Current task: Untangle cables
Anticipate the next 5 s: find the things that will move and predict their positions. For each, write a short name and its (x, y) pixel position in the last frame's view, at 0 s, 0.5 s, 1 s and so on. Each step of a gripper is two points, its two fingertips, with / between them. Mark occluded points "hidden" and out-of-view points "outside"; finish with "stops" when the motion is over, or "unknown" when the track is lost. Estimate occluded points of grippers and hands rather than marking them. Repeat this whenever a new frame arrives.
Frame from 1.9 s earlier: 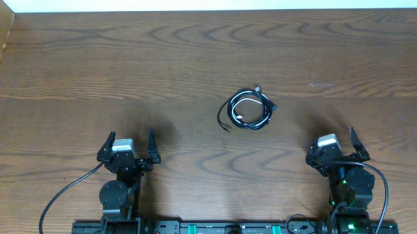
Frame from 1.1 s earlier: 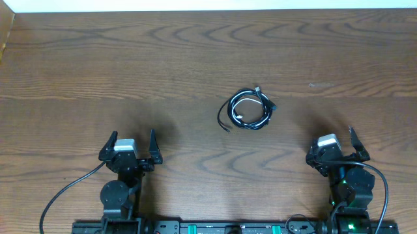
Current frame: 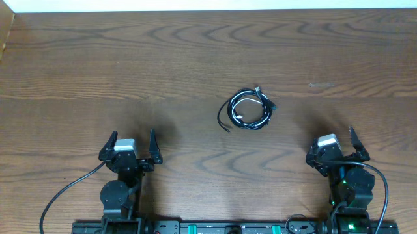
robot's left gripper: (117, 133)/(152, 131) (117, 133)/(152, 131) (117, 133)/(152, 131) (117, 133)/(152, 131) (117, 133)/(152, 131) (117, 132)/(152, 131) (113, 133)/(148, 131) (113, 133)/(148, 131) (113, 133)/(148, 131) (113, 135)/(148, 131) (100, 134)/(139, 130)

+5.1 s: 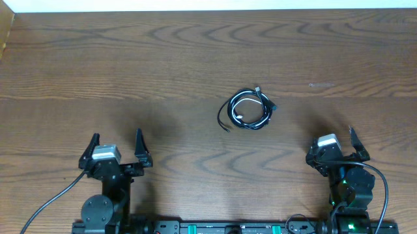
robot's left gripper: (99, 134)/(138, 130) (73, 135)/(120, 130) (30, 92)/(92, 86) (24, 25)/(92, 25) (41, 1)/(103, 2) (69, 2)/outside (91, 10)/(137, 7) (88, 10)/(135, 7) (88, 11)/(136, 9) (89, 12)/(136, 9) (90, 15)/(137, 12)
robot's right gripper: (316, 140)/(350, 130) (316, 140)/(350, 130) (316, 140)/(350, 130) (315, 140)/(350, 130) (316, 140)/(350, 130) (315, 140)/(350, 130) (315, 140)/(350, 130) (315, 140)/(350, 130) (315, 140)/(350, 130) (305, 138)/(340, 127) (308, 128)/(345, 121)

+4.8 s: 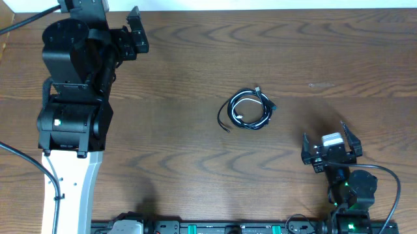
robot's left gripper: (89, 13)/(136, 10) (90, 15)/(137, 13) (91, 16)/(138, 15) (91, 16)/(137, 14) (92, 17)/(138, 15) (92, 17)/(138, 15) (93, 18)/(139, 15) (103, 18)/(146, 16) (133, 33)/(170, 35) (173, 45)/(205, 51) (192, 64)/(219, 69)
robot's right gripper: (305, 134)/(341, 125) (325, 114)/(372, 107) (397, 89)/outside (411, 13)/outside (399, 13)/outside (394, 11)/outside (343, 13)/(387, 16) (284, 17)/(321, 7) (284, 28)/(319, 18) (285, 36)/(319, 26) (292, 36)/(327, 24)

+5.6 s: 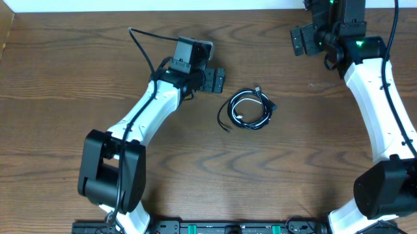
black cable: (248, 110) (248, 110) (248, 110) (248, 110) (248, 110) (248, 110) (248, 110) (248, 110) (248, 110) (249, 111) (230, 97)
white cable: (250, 108) (250, 108) (250, 108) (250, 108) (250, 108) (250, 108) (250, 108) (250, 108) (250, 108) (249, 109) (231, 94)
robot's left gripper: (196, 72)/(224, 78) (207, 72)/(234, 79) (207, 88)/(235, 94) (210, 92)/(236, 98) (218, 96)/(243, 102) (224, 100)/(249, 108) (223, 100)/(247, 107) (215, 99)/(239, 106) (221, 100)/(242, 109) (233, 105)/(234, 106) (230, 100)/(232, 100)
robot's right gripper: (294, 34)/(329, 22) (294, 34)/(330, 21) (300, 33)/(336, 21) stops

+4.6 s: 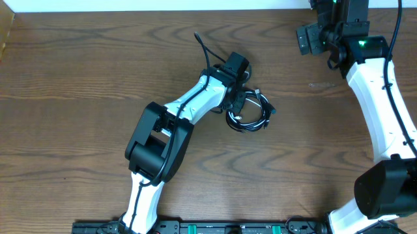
black cable: (249, 111) (225, 94) (207, 80) (215, 80) (218, 71) (218, 71) (220, 72) (222, 77) (218, 87) (219, 90) (225, 99)
white cable: (249, 110) (226, 90) (210, 75) (220, 72) (223, 63) (223, 63) (225, 64) (227, 66) (225, 70) (227, 70) (232, 64)
robot's left gripper: (232, 105)/(234, 106) (227, 91)/(229, 92) (212, 65)/(213, 65) (216, 59)/(217, 59) (215, 50)/(216, 50) (215, 49)/(217, 49) (218, 50)/(220, 51) (225, 50)/(227, 51) (230, 44)/(231, 44) (231, 40)/(232, 41) (231, 31)/(233, 32)
robot's right gripper: (302, 33)/(338, 22) (302, 33)/(338, 22) (295, 33)/(330, 23) (278, 37)/(309, 25) (258, 44)/(285, 31) (246, 48)/(270, 37) (245, 55)/(268, 44) (224, 68)/(244, 52) (223, 79)/(243, 64) (224, 81)/(244, 66) (225, 84)/(245, 69)

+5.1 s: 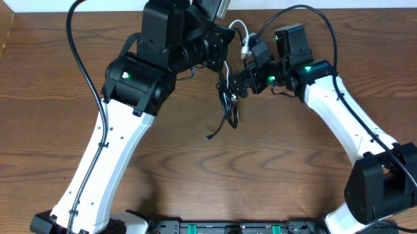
black cable: (226, 101) (218, 100) (210, 99) (205, 96) (205, 96) (202, 96) (215, 82) (229, 69) (248, 54) (264, 45) (274, 45)
white cable: (233, 62) (221, 68) (210, 73) (205, 76) (205, 76) (202, 77) (215, 59) (229, 44) (250, 39) (271, 37) (288, 38)
robot's left gripper: (231, 30)/(233, 31) (221, 15)/(223, 16) outside outside outside outside outside (201, 7)/(217, 15) (202, 8)/(226, 19) (222, 18)/(240, 31) (232, 21)/(249, 36)
robot's right gripper: (225, 82)/(245, 68) (222, 80)/(241, 65) (229, 77)/(250, 63) (218, 98)/(239, 81) (208, 113)/(227, 98) (201, 114)/(216, 101) (209, 106)/(209, 106) (237, 71)/(237, 71) (259, 65)/(259, 65) (271, 60)/(271, 60) (274, 64)/(274, 64)

